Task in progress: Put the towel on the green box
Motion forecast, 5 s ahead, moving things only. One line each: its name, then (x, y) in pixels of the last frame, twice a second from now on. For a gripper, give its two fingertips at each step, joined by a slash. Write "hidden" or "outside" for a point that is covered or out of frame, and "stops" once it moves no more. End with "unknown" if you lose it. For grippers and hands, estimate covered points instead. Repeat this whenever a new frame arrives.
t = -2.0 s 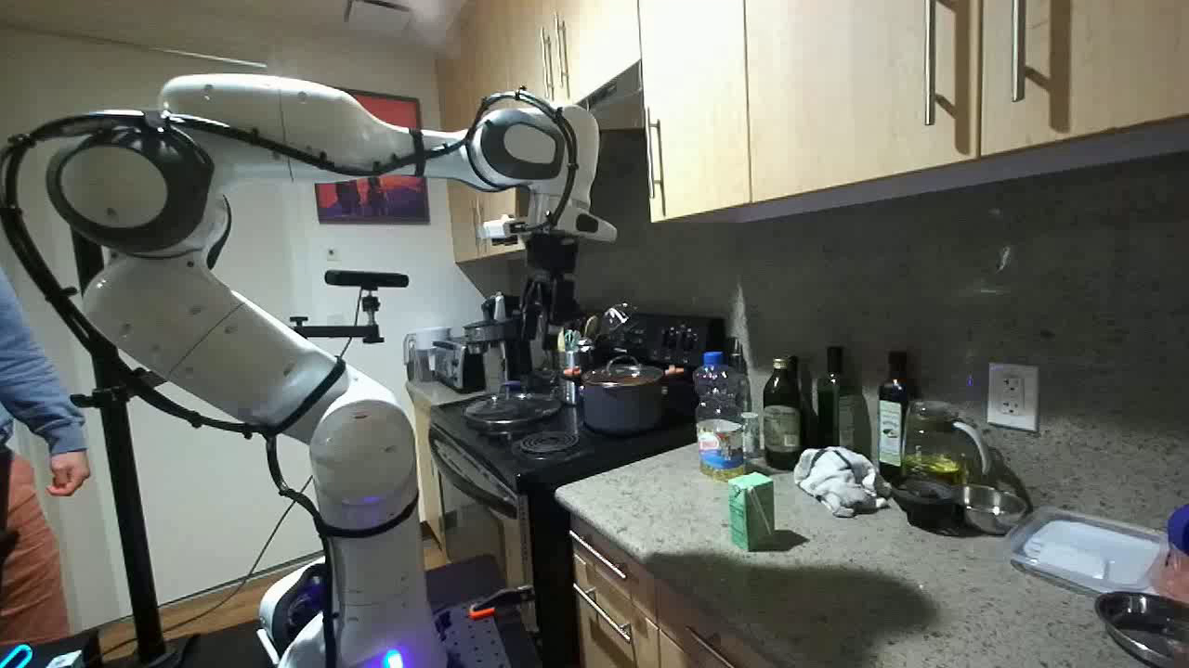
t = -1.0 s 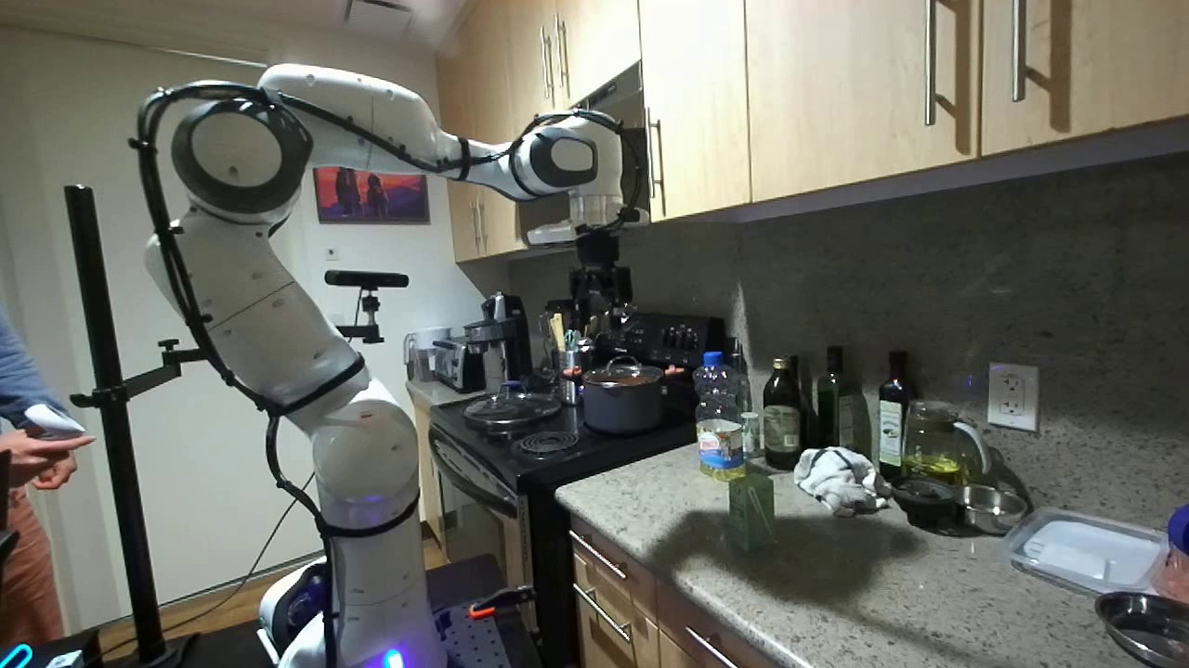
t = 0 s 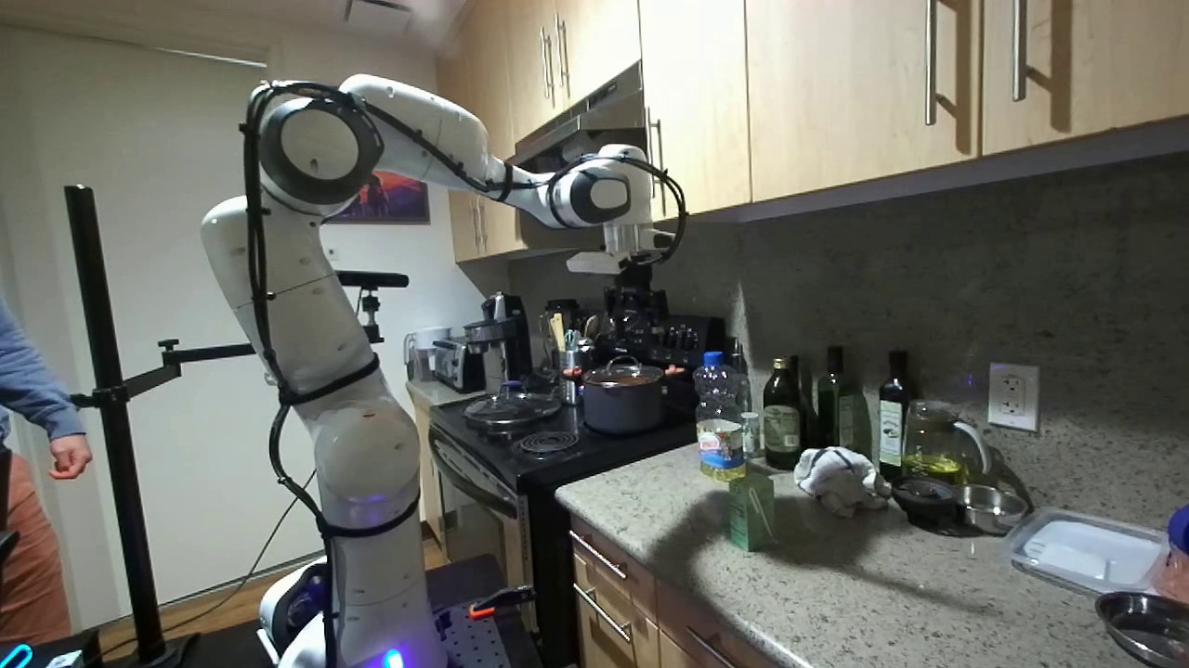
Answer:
gripper: (654, 344)/(623, 338) (685, 379)/(652, 372) (691, 381)/(657, 375) (727, 406)/(696, 396) (762, 400)/(729, 393) (765, 401)/(732, 394) (782, 414)/(750, 406) (800, 434)/(768, 423) (825, 451)/(793, 438) (824, 461)/(807, 453) (823, 438)/(822, 438)

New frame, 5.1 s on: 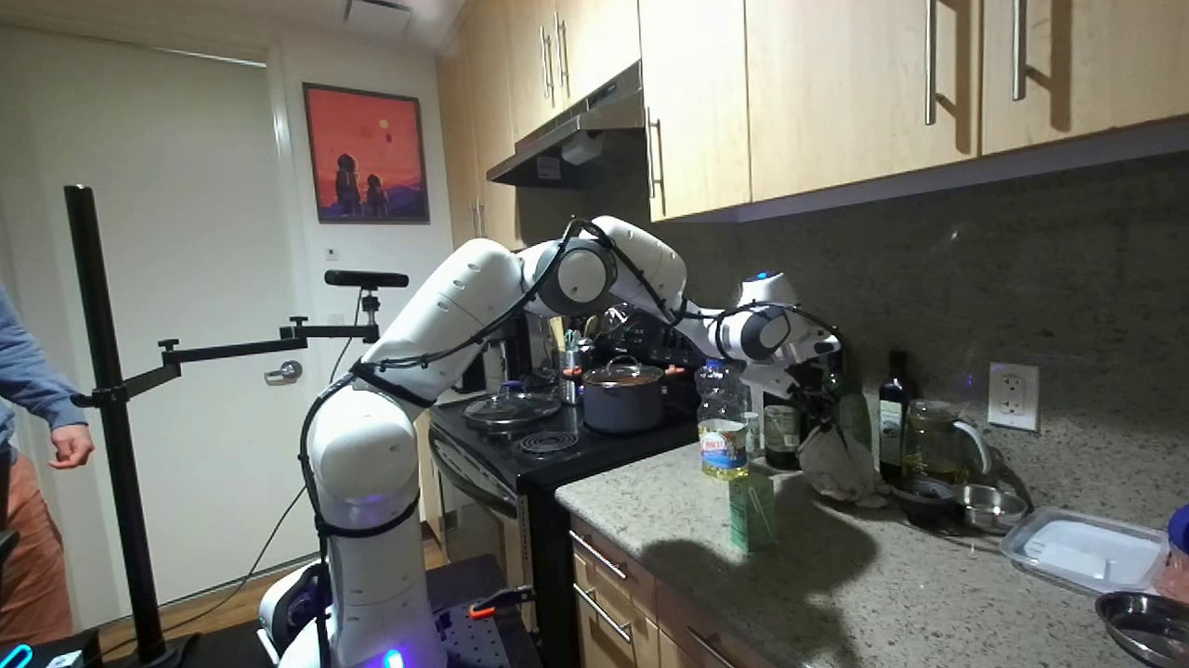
white patterned towel: (838, 468) (839, 456) (843, 443) (833, 428) (819, 418) (811, 413) (828, 414) (861, 417) (872, 425) (799, 434) (762, 427)
gripper: (826, 429)/(825, 428) (837, 407)/(836, 406) (845, 385)/(844, 384) (824, 351)/(822, 350) (807, 335)/(806, 334) (799, 319)/(798, 319) (831, 317)/(830, 317) (872, 311)/(871, 310) (873, 289)/(872, 289) (796, 286)/(796, 286) (774, 294)/(773, 294)

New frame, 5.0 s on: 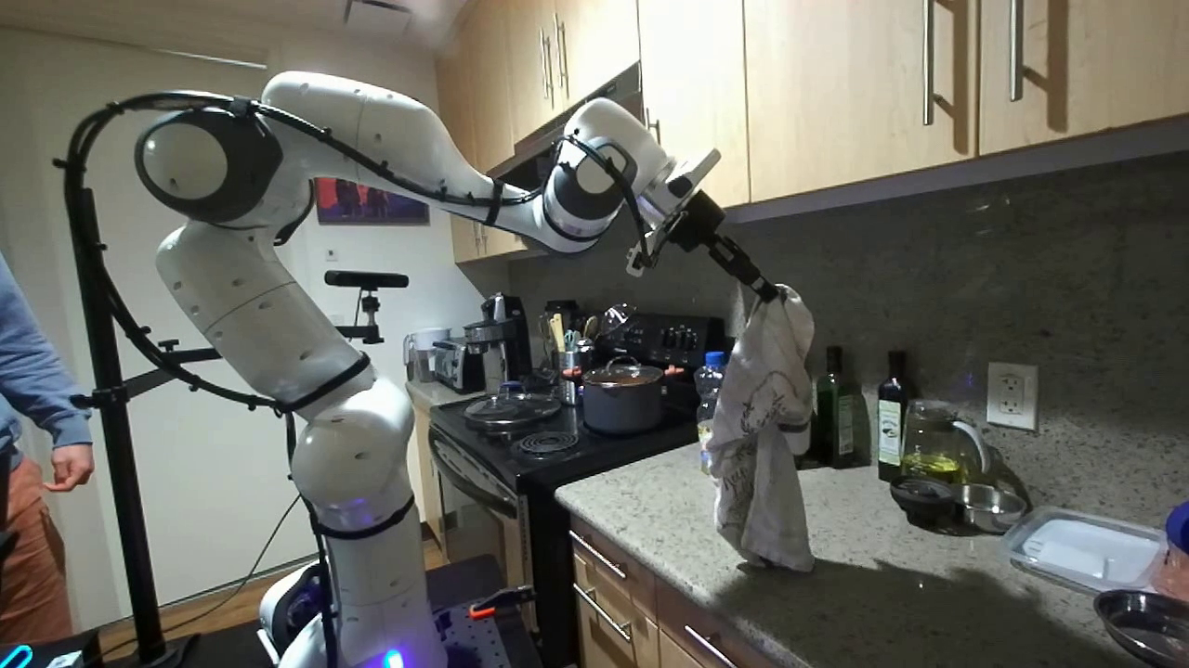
white patterned towel: (762, 427) (773, 431) (862, 438) (903, 421) (871, 407) (830, 417) (792, 435) (766, 446) (748, 453) (746, 476) (755, 509)
gripper: (774, 294)/(773, 294) (780, 298)/(779, 297) (874, 291)/(873, 291) (910, 246)/(908, 247) (865, 252)/(863, 253) (837, 256)/(835, 257) (784, 279)/(782, 280) (748, 310)/(746, 310) (723, 312)/(721, 312) (722, 307)/(720, 308) (725, 325)/(718, 326)

